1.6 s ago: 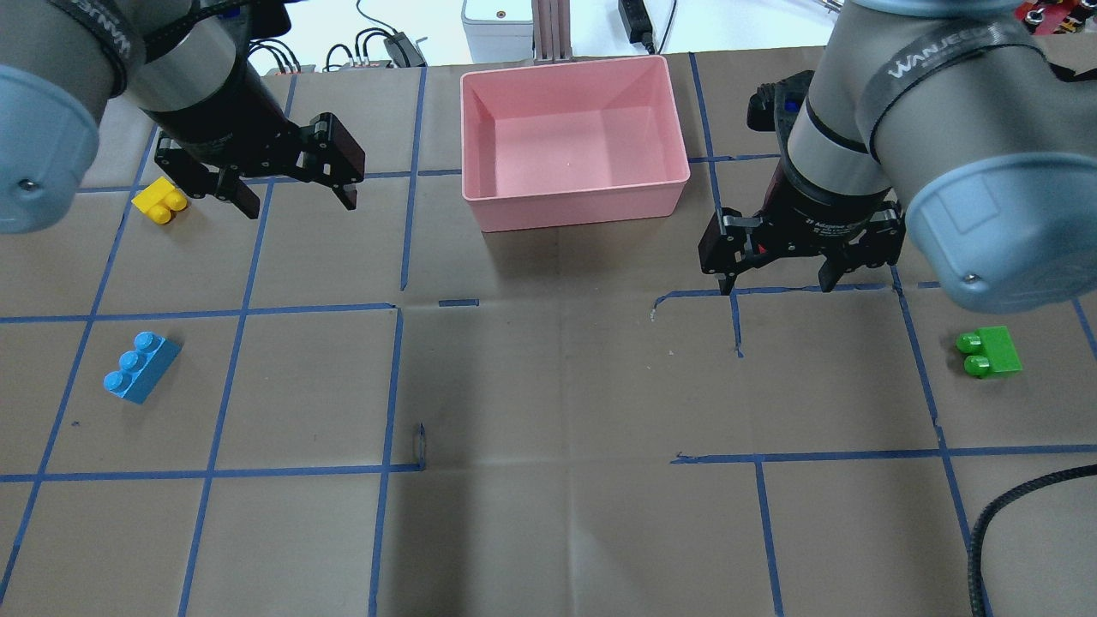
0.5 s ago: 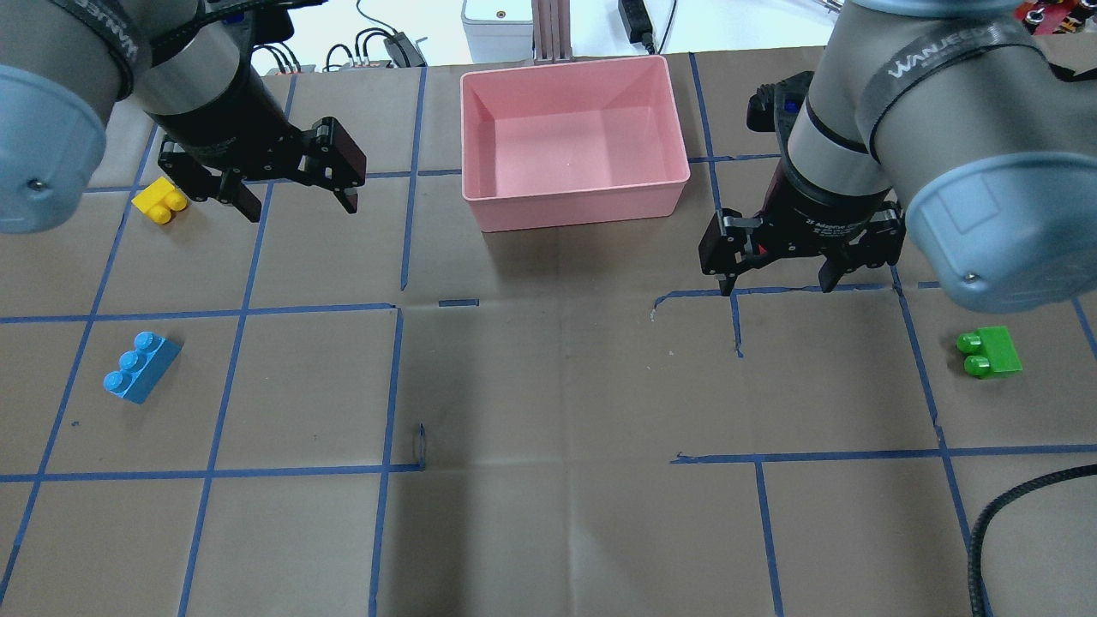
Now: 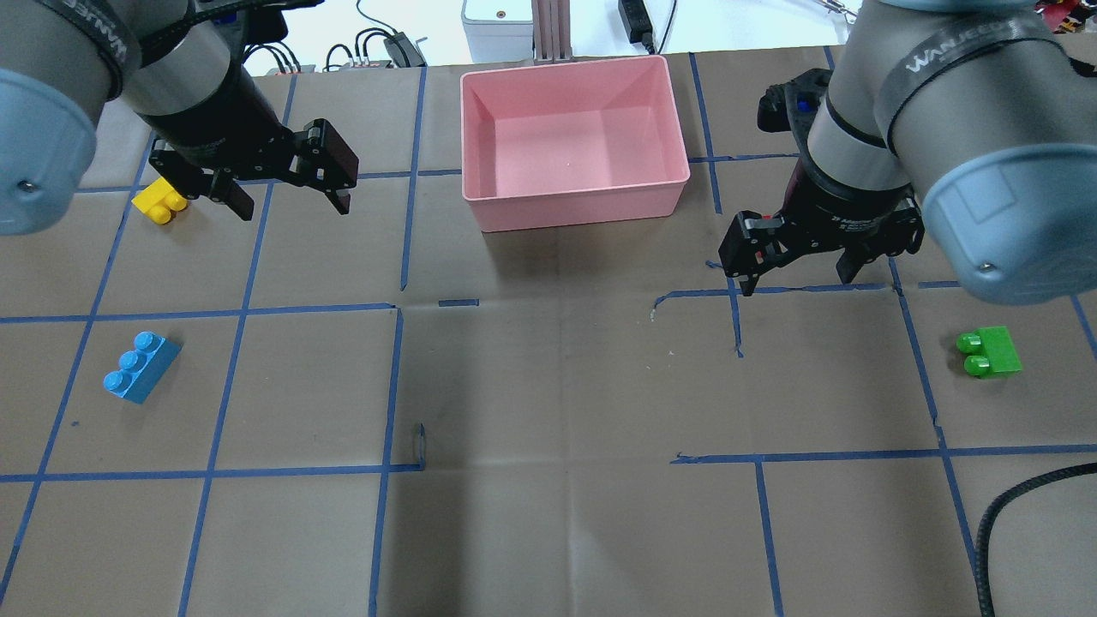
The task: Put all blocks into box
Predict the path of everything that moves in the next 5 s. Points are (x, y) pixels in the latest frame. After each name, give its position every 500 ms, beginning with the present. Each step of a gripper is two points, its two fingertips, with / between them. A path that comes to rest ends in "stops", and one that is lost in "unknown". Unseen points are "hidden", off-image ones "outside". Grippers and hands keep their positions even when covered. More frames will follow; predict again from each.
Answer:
green block: (989, 351) (989, 351) (989, 351) (989, 351) (989, 351) (989, 351) (990, 352) (996, 354) (1023, 336) (1042, 245) (954, 125)
blue block: (142, 367) (142, 367) (142, 367) (142, 367) (142, 367) (142, 367) (142, 367) (142, 367) (139, 364) (126, 350) (120, 313)
robot's left gripper: (257, 208)/(344, 203) (157, 203)/(239, 205) (13, 246)/(85, 257) outside/(28, 312) (13, 287)/(60, 321) (66, 312)/(107, 342) (108, 329)/(148, 357) (134, 339)/(170, 364) (142, 340)/(164, 355) (139, 334)/(155, 345) (107, 293)/(125, 304)
robot's right gripper: (752, 286)/(842, 277) (892, 265)/(984, 254) (1015, 267)/outside (984, 303)/(1060, 297) (974, 323)/(1042, 320) (963, 336)/(1028, 333) (960, 350)/(1025, 347) (964, 359)/(1024, 356) (986, 358)/(1031, 355) (1050, 254)/outside (873, 99)/(916, 86)

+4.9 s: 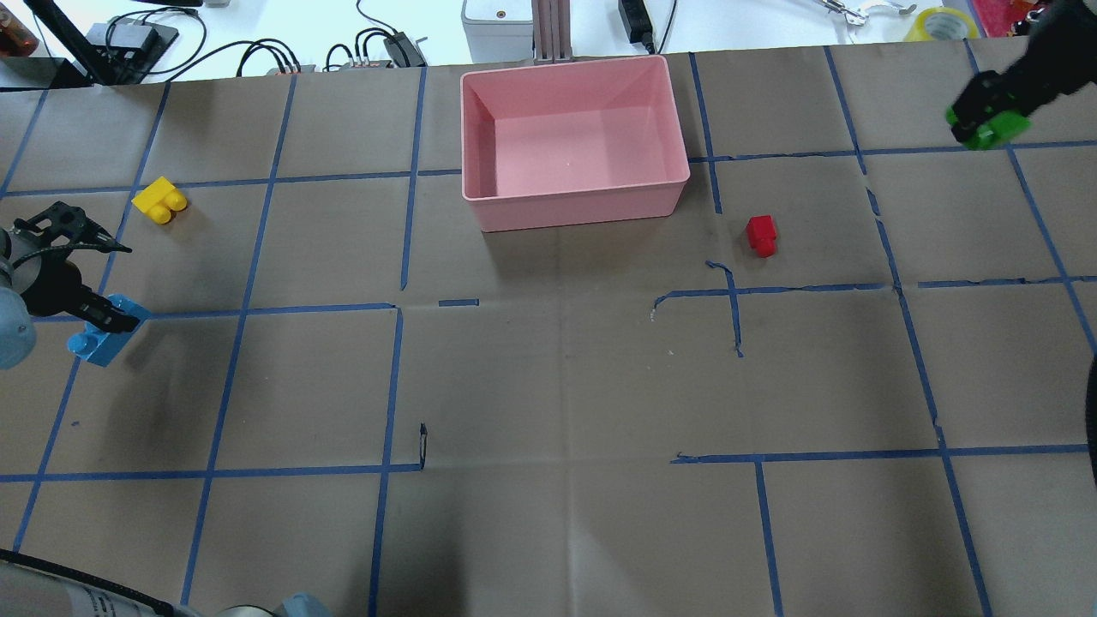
green block: (989, 123) (864, 129) (739, 134) (614, 140) (598, 141) stops
blue block: (108, 331) (150, 269) (191, 208) (233, 146) (331, 131) (437, 123) (500, 130) (511, 156) stops
robot's left gripper: (119, 309)/(136, 320) (59, 243)/(79, 252) (98, 191)/(122, 196) (225, 126)/(249, 127) (328, 89)/(352, 88) (450, 92)/(474, 89) (492, 112)/(514, 109) (491, 117)/(528, 111) (464, 77)/(524, 65) (369, 45)/(435, 36) (212, 63)/(275, 65)
robot's right gripper: (955, 135)/(1002, 122) (675, 51)/(709, 41) (579, 63)/(609, 53) (575, 69)/(621, 54) (670, 52)/(721, 42) (782, 100)/(840, 86) (787, 162)/(848, 154) (744, 193)/(802, 186) (733, 231)/(788, 224) (740, 242)/(785, 237) (751, 241)/(773, 238)

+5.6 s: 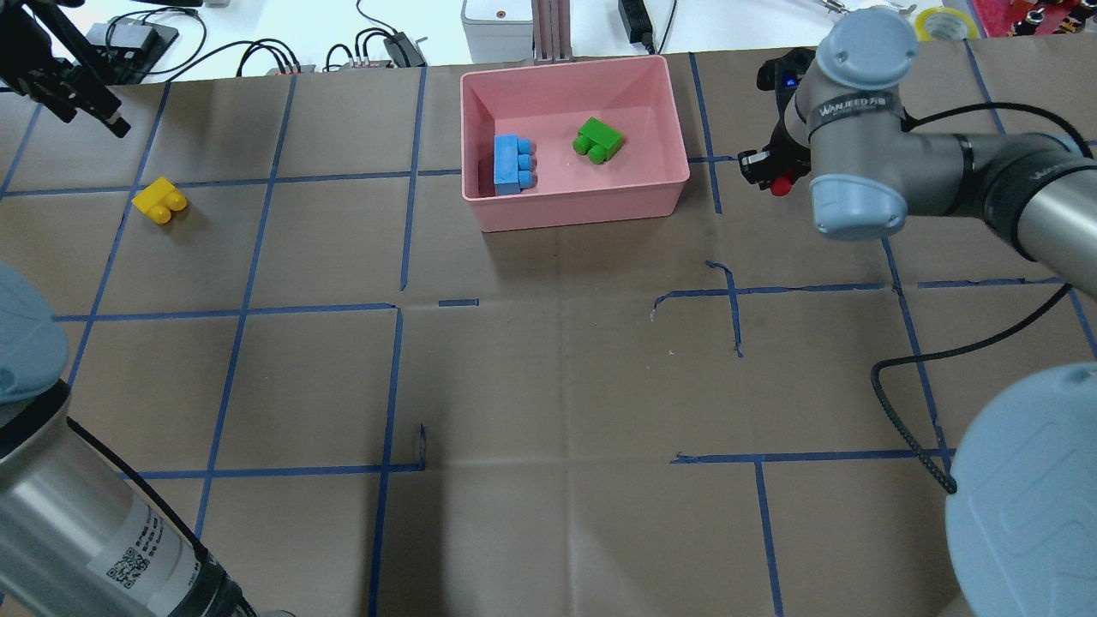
red block: (780, 177) (717, 110) (605, 107) (575, 140) (559, 178) stops
yellow block: (159, 201) (159, 201) (159, 201) (159, 201) (159, 201) (155, 192) (128, 136) (146, 86) (281, 70) (430, 75) (490, 104)
robot's left gripper: (74, 115)/(124, 128) (82, 153)/(120, 174) (121, 169)/(154, 195) (144, 180)/(175, 205) (152, 189)/(179, 212) (149, 185)/(170, 203) (121, 125)/(144, 145) (142, 75)/(174, 93) (269, 59)/(308, 65) (441, 74)/(482, 67) (492, 110)/(530, 103)
robot's right gripper: (763, 183)/(787, 180) (699, 111)/(723, 107) (575, 100)/(599, 97) (548, 91)/(603, 84) (552, 93)/(607, 85) (620, 103)/(680, 101) (722, 152)/(802, 155) (770, 272)/(864, 268) (775, 297)/(871, 295) (768, 278)/(864, 283) (737, 278)/(831, 282)

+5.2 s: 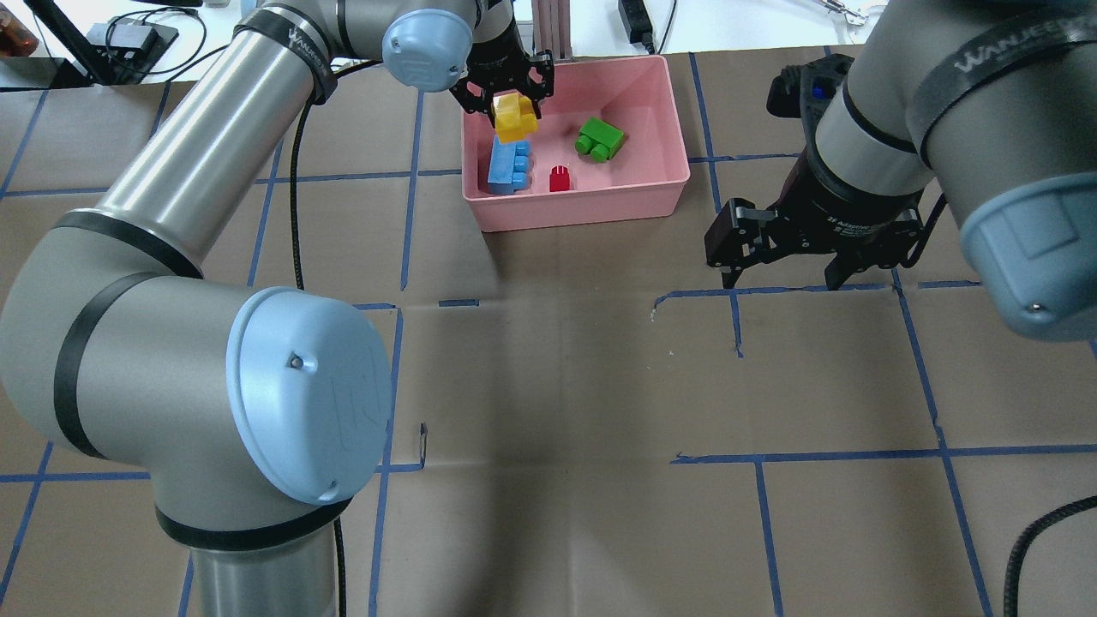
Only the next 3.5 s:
yellow block: (514, 117) (537, 142) (553, 156) stops
robot's left gripper: (496, 118)/(535, 109) (485, 106)/(544, 93) (432, 84)/(497, 72) (326, 134)/(399, 126) (271, 168)/(352, 167) stops
robot's right gripper: (731, 280)/(825, 282) (737, 282)/(832, 282) (738, 282)/(833, 282) (754, 282)/(851, 280) (754, 259)/(851, 258) (761, 237)/(860, 237) (768, 238)/(868, 240) (769, 240)/(868, 243)

